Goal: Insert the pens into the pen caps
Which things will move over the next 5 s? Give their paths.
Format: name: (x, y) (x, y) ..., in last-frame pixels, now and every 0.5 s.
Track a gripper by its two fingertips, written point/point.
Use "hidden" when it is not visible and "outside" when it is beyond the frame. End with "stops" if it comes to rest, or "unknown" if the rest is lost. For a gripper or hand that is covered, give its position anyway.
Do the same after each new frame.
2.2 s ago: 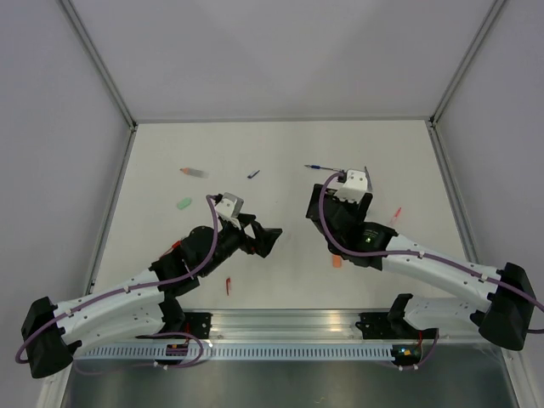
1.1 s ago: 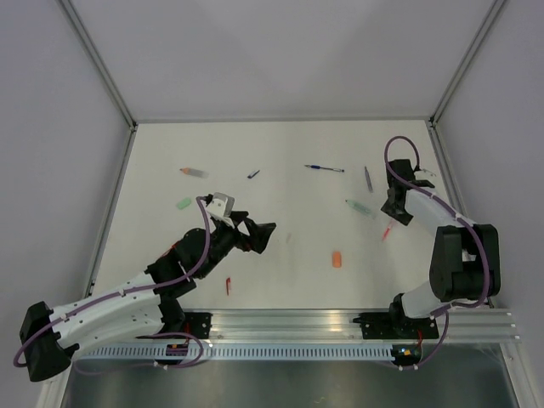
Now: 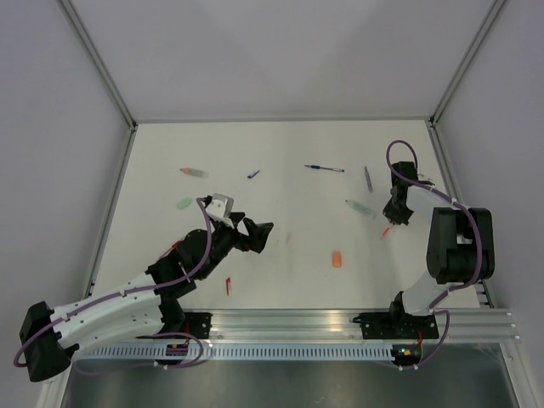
pink highlighter pen: (391, 224) (347, 220) (303, 215) (287, 227) (278, 234) (279, 234) (280, 234) (302, 207) (332, 189) (354, 186) (356, 187)
robot's left gripper: (245, 212)/(271, 221) (256, 215)/(280, 224) (270, 206)/(287, 212) (279, 209)/(286, 213) (285, 215)/(285, 215) (285, 217)/(285, 217) (287, 215)/(287, 215) (279, 214)/(291, 221) (263, 211)/(281, 215) (272, 223)/(288, 219) (283, 231)/(294, 211)
robot's right gripper: (394, 222)/(394, 222) (387, 200)/(387, 200) (305, 209)/(305, 209) (280, 229)/(280, 229) (275, 240)/(282, 234) (278, 254)/(278, 254) (278, 255)/(280, 253) (282, 246)/(282, 246) (331, 205)/(331, 205) (339, 204)/(339, 204) (342, 205)/(342, 205)

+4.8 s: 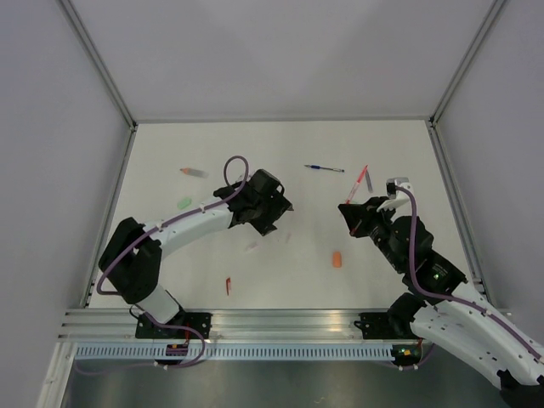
small clear pen cap: (288, 238) (288, 238) (288, 238) (286, 235) hidden hidden hidden hidden hidden hidden (195, 199)
robot's left gripper: (276, 226)/(291, 209) (283, 239)/(290, 219) (288, 238)/(295, 220) (285, 230)/(291, 212) (232, 204)/(238, 184) (205, 182)/(210, 175) (190, 204)/(198, 197) (182, 203)/(191, 197) (183, 189)/(192, 185) (186, 195)/(194, 192) (190, 197)/(195, 196)

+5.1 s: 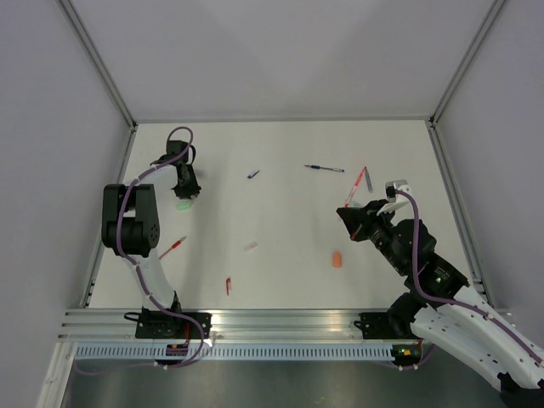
pink highlighter pen: (354, 190) (353, 190) (353, 190) (353, 190) (355, 189) (361, 188) (366, 187) (371, 187) (375, 187) (380, 188) (382, 187)
small clear pen cap: (195, 199) (203, 199) (243, 211) (248, 219) (253, 223) (270, 237) (276, 247) stops
robot's left gripper: (191, 197)/(195, 196) (205, 195)/(205, 195) (246, 207)/(246, 207) (253, 216)/(253, 216) (252, 214)/(252, 214) (277, 234)/(277, 234) (281, 245)/(280, 250) (281, 239)/(279, 254) (286, 198)/(292, 211) (286, 177)/(309, 190) (272, 194)/(288, 172)
robot's right gripper: (340, 208)/(340, 208) (339, 208)/(339, 208) (339, 208)/(339, 208) (340, 207)/(340, 207) (341, 207)/(341, 207) (347, 205)/(347, 205) (350, 203)/(350, 203) (351, 203)/(351, 203) (355, 203)/(355, 203) (361, 202)/(361, 202) (362, 202)/(362, 202)

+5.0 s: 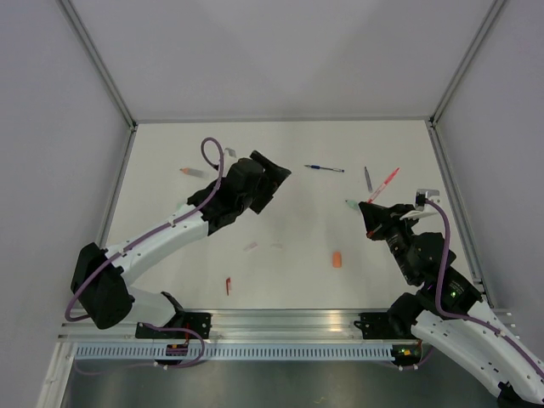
pink highlighter pen: (382, 187) (386, 188) (388, 189) (388, 189) (388, 189) (374, 191) (349, 192) (322, 204) (305, 219) (295, 226) (296, 225)
small clear pen cap: (276, 246) (276, 246) (276, 246) (276, 246) (276, 246) (280, 233) (285, 210) (290, 191) (296, 188) (299, 188) (300, 192)
robot's left gripper: (272, 194)/(288, 172) (270, 234)/(279, 214) (280, 246)/(288, 230) (273, 255)/(280, 241) (274, 252)/(278, 246) (275, 250)/(275, 250) (277, 229)/(277, 229) (281, 181)/(281, 181) (299, 186)/(299, 186) (302, 190)/(302, 190) (302, 193)/(302, 193)
robot's right gripper: (362, 202)/(362, 202) (365, 202)/(365, 202) (367, 203)/(367, 203) (367, 204)/(367, 204) (368, 204)/(368, 204) (368, 204)/(368, 204) (352, 205)/(352, 205) (302, 230)/(302, 230) (290, 249)/(290, 249) stops

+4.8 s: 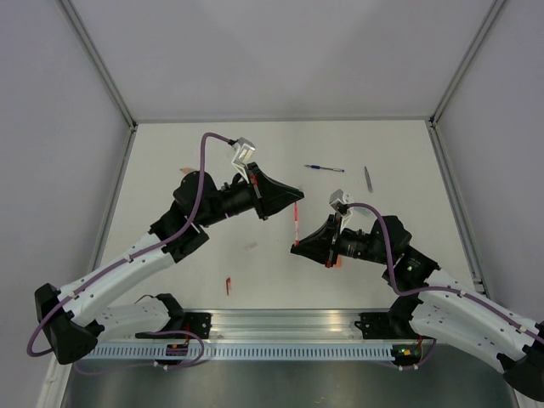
small clear pen cap: (301, 191) (299, 192) (298, 192) (296, 191) (296, 191) (296, 192) (295, 197) (296, 204) stops
robot's left gripper: (302, 192)/(302, 192) (301, 194)/(301, 194) (299, 192)/(299, 192) (298, 191)/(298, 191) (297, 190)/(297, 190) (297, 191)/(297, 191) (296, 197)/(296, 197) (298, 205)/(298, 205) (292, 207)/(298, 215) (293, 196)/(301, 204) (300, 202)/(300, 202)

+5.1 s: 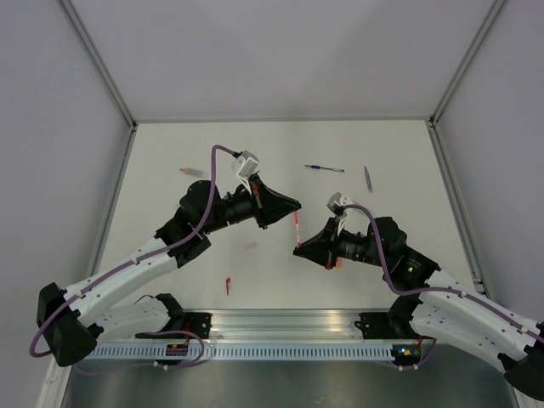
pink highlighter pen: (297, 227) (297, 224) (295, 219) (292, 214) (291, 211) (290, 208) (289, 209) (290, 213) stops
small clear pen cap: (295, 207) (293, 204) (291, 200) (290, 196) (289, 193) (289, 192) (288, 193) (289, 198) stops
robot's left gripper: (300, 204)/(300, 204) (298, 202)/(298, 202) (298, 199)/(298, 199) (296, 197)/(296, 197) (274, 187)/(277, 190) (247, 186)/(261, 194) (232, 204)/(251, 206) stops
robot's right gripper: (295, 248)/(295, 248) (297, 243)/(297, 243) (298, 237)/(298, 237) (293, 233)/(293, 233) (288, 225)/(288, 225) (290, 226)/(290, 226) (288, 224)/(288, 224) (290, 224)/(295, 224) (293, 222)/(298, 223) (302, 201)/(313, 201) (320, 169)/(336, 163)

